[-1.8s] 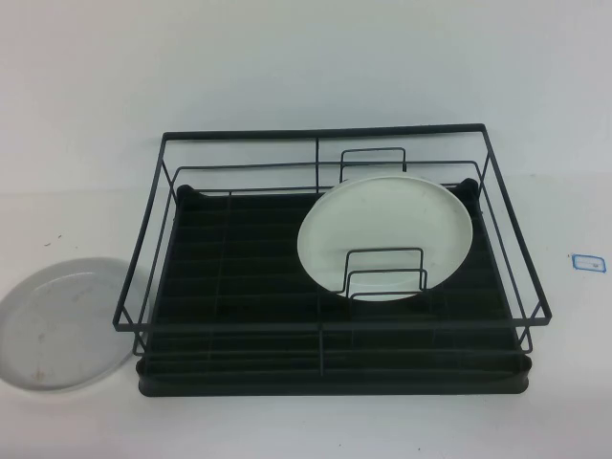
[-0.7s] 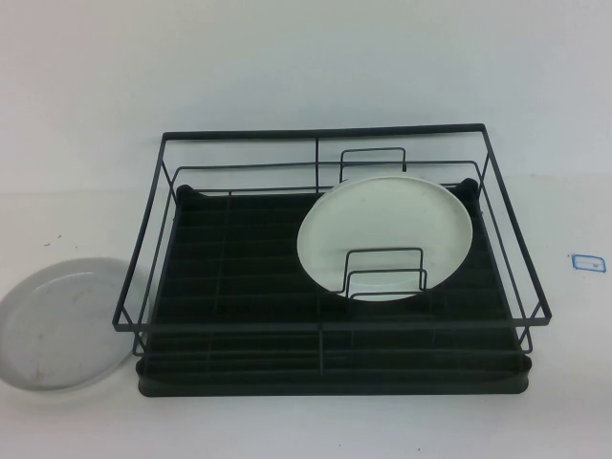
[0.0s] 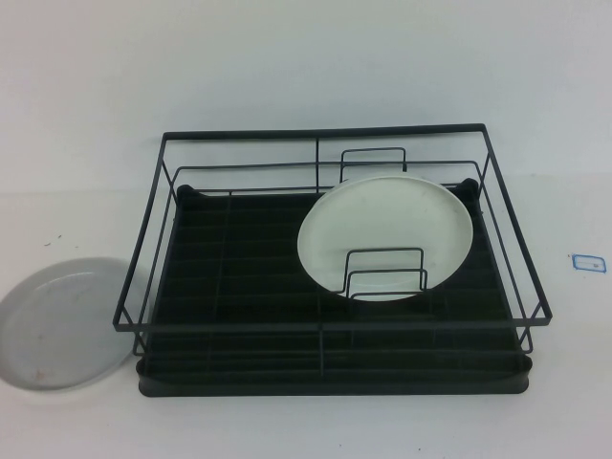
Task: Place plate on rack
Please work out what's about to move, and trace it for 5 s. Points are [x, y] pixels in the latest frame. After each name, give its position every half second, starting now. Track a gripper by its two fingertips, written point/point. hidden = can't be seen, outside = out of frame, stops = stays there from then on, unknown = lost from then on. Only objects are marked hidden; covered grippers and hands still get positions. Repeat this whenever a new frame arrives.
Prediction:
gray round plate: [69, 324] [69, 324] [69, 324] [69, 324] [69, 324] [62, 320] [46, 308] [29, 297] [27, 251] [46, 155] [224, 100]
robot's left gripper: outside outside outside outside outside [0, 300]/[21, 299] [6, 306]/[10, 307] outside outside outside [89, 20]/[90, 20]

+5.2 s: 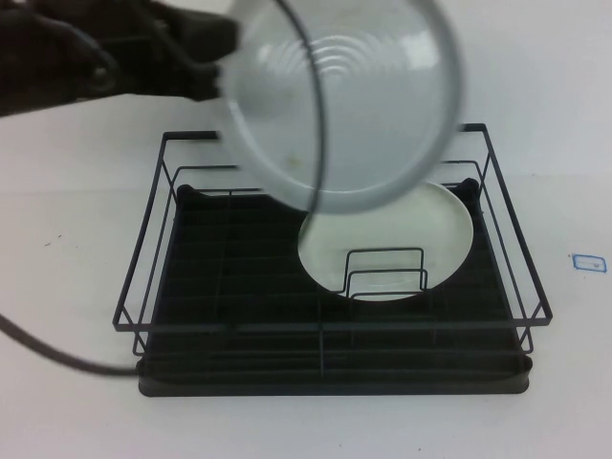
gray round plate: [338, 89] [449, 104] [487, 107] [495, 75] [524, 67] [517, 130] [458, 161] [403, 172] [400, 193] [396, 213] [402, 233]
robot's right gripper: outside [607, 167]/outside [527, 119]/[538, 111] [536, 85]/[544, 75] [560, 72]/[572, 61] [563, 102]/[572, 84] [476, 170]/[479, 147] [415, 145]/[418, 125] [406, 185]/[407, 168] [405, 187]/[406, 170] [410, 210]/[410, 194]

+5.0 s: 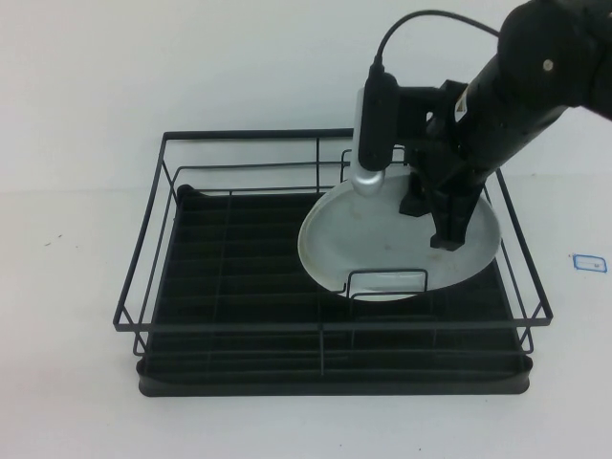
gray round plate: [402, 233] [390, 256] stops
robot's right gripper: [410, 210]/[410, 194] [401, 228]/[406, 193] [441, 105]/[465, 68] outside outside outside outside outside outside outside outside

